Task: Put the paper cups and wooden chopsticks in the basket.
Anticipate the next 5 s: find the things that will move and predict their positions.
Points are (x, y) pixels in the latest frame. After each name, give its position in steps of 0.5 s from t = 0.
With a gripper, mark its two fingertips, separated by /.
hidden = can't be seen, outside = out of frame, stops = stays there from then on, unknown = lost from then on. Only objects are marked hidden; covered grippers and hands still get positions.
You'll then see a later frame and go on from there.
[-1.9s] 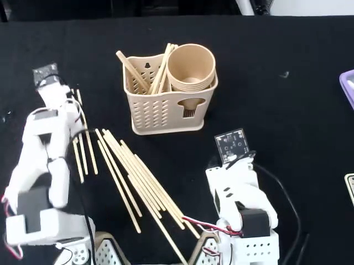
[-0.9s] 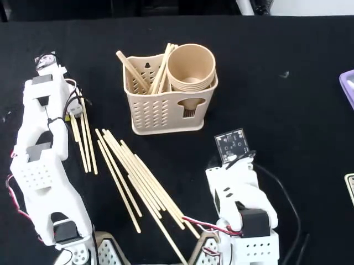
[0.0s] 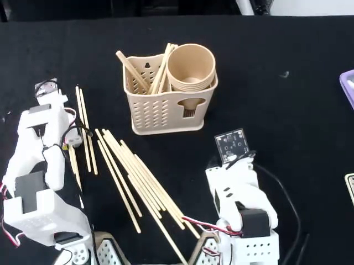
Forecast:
wooden chopstick: (74, 162) (74, 158) (70, 143) (62, 119) (55, 96) (63, 70) (81, 42) (114, 39) (129, 60) (140, 69) (150, 73)
wooden chopstick: (68, 131) (70, 129) (64, 113) (50, 86) (37, 59) (43, 38) (61, 21) (97, 18) (121, 33) (135, 49) (147, 65)
left gripper: (70, 146)/(65, 147) (73, 143)/(68, 143) (69, 127)/(64, 127) (61, 102)/(56, 103) (52, 77)/(47, 79) (57, 49)/(50, 53) (71, 19)/(62, 24) (105, 15)/(96, 19) (135, 53)/(123, 55) (123, 83)/(111, 85) (100, 109)/(90, 110)

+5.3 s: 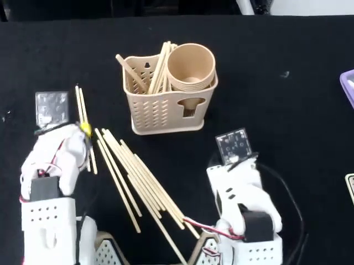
wooden chopstick: (152, 181) (152, 181) (152, 181) (153, 181) (156, 178) (159, 175) (158, 174) (155, 173) (152, 173) (156, 172) (157, 172)
wooden chopstick: (153, 187) (153, 187) (153, 187) (153, 187) (157, 183) (160, 180) (160, 179) (159, 179) (159, 179) (161, 179) (162, 179)
wooden chopstick: (167, 197) (167, 197) (167, 197) (167, 197) (167, 201) (167, 204) (165, 204) stops
left gripper: (87, 125)/(77, 126) (75, 153)/(67, 154) (70, 158)/(62, 160) (63, 162)/(55, 165) stops
right gripper: (215, 154)/(243, 147) (209, 148)/(240, 134) (148, 178)/(163, 158) (146, 188)/(158, 174) (153, 185)/(162, 175) (160, 183)/(166, 176) (158, 181)/(166, 174) (155, 180)/(164, 170) (154, 185)/(165, 175) (158, 183)/(167, 175) (159, 183)/(168, 174)

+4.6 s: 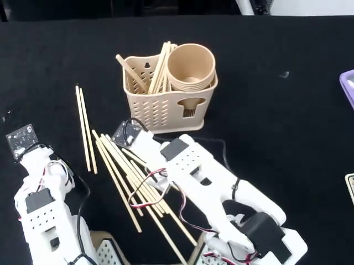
wooden chopstick: (157, 172) (157, 172) (160, 171) (160, 149) (137, 125) (129, 59) (131, 57) (137, 72) (140, 81) stops
wooden chopstick: (162, 179) (162, 179) (163, 176) (163, 154) (141, 132) (130, 66) (132, 65) (137, 81) (140, 90) stops
left gripper: (62, 162)/(54, 165) (62, 162)/(54, 165) (62, 162)/(54, 165) (62, 162)/(54, 165) (62, 162)/(54, 165) (62, 162)/(54, 165) (62, 162)/(54, 165) (62, 162)/(54, 165) (63, 162)/(55, 165) (55, 160)/(48, 163) (48, 157)/(42, 162)
right gripper: (158, 182)/(167, 174) (159, 183)/(168, 174) (157, 174)/(162, 169) (157, 153)/(162, 148) (136, 132)/(142, 127) (124, 65)/(133, 57) (130, 52)/(143, 42) (141, 52)/(158, 41) (166, 80)/(187, 72) (153, 142)/(169, 130) (142, 193)/(155, 178)

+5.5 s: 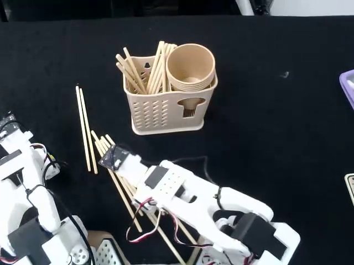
wooden chopstick: (132, 176) (134, 168) (132, 158) (129, 149) stops
wooden chopstick: (136, 174) (144, 167) (149, 161) (154, 154) (154, 155) (155, 155) (155, 155) (156, 165) (158, 175) (168, 179) (172, 178)
wooden chopstick: (163, 203) (168, 195) (172, 190) (176, 185) (175, 190) stops
right gripper: (142, 198)/(154, 185) (148, 182)/(154, 176) (154, 173)/(160, 168) (161, 165)/(167, 160) (166, 173)/(175, 164) (169, 180)/(179, 170) (171, 177)/(178, 171) (174, 183)/(180, 177) (177, 190)/(182, 184) (192, 194)/(196, 188) (183, 199)/(193, 187)

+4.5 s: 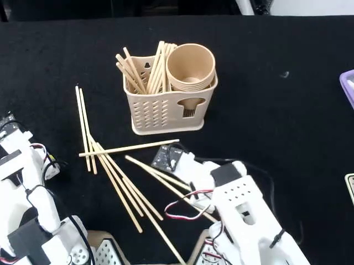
wooden chopstick: (169, 179) (172, 178) (172, 178) (171, 179) (168, 169) (159, 121) (148, 65) (142, 43) (141, 72) (141, 80) (141, 80)
wooden chopstick: (175, 190) (175, 190) (175, 190) (175, 188) (174, 177) (162, 130) (148, 76) (140, 52) (136, 76) (136, 83) (136, 83)
right gripper: (194, 194)/(198, 188) (183, 200)/(193, 187) (177, 202)/(189, 188) (171, 188)/(176, 181) (169, 176)/(173, 170) (161, 136)/(168, 128) (148, 87)/(159, 79) (138, 60)/(147, 55) (139, 63)/(167, 56) (139, 111)/(165, 101) (139, 169)/(156, 155)

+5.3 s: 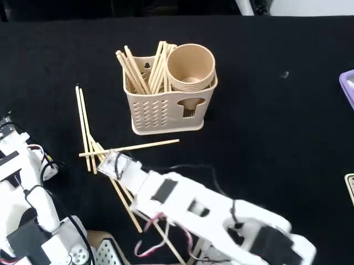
wooden chopstick: (88, 131) (88, 131) (88, 131) (88, 131) (88, 131) (77, 135) stops
wooden chopstick: (83, 129) (83, 129) (83, 129) (83, 129) (83, 129) (74, 130) stops
wooden chopstick: (117, 188) (117, 188) (117, 188) (117, 188) (117, 188) (108, 195) stops
wooden chopstick: (115, 175) (115, 175) (115, 175) (115, 175) (115, 175) (103, 183) stops
wooden chopstick: (155, 222) (155, 222) (155, 222) (155, 222) (155, 221) (153, 206) (175, 181) (181, 186) (181, 192) (181, 196) (180, 192)
wooden chopstick: (130, 181) (130, 181) (130, 181) (130, 181) (129, 182) (129, 190) (145, 162) (147, 165) (146, 171) stops
wooden chopstick: (129, 148) (129, 148) (129, 148) (129, 148) (129, 148) (130, 152) (131, 137) stops
right gripper: (139, 203)/(150, 188) (133, 199)/(144, 186) (137, 202)/(148, 188) (140, 220)/(150, 202) (137, 221)/(146, 204) (141, 202)/(146, 196) (169, 179)/(173, 174) (175, 184)/(179, 178) (180, 192)/(185, 186) (185, 198)/(189, 192) (182, 195)/(187, 189)

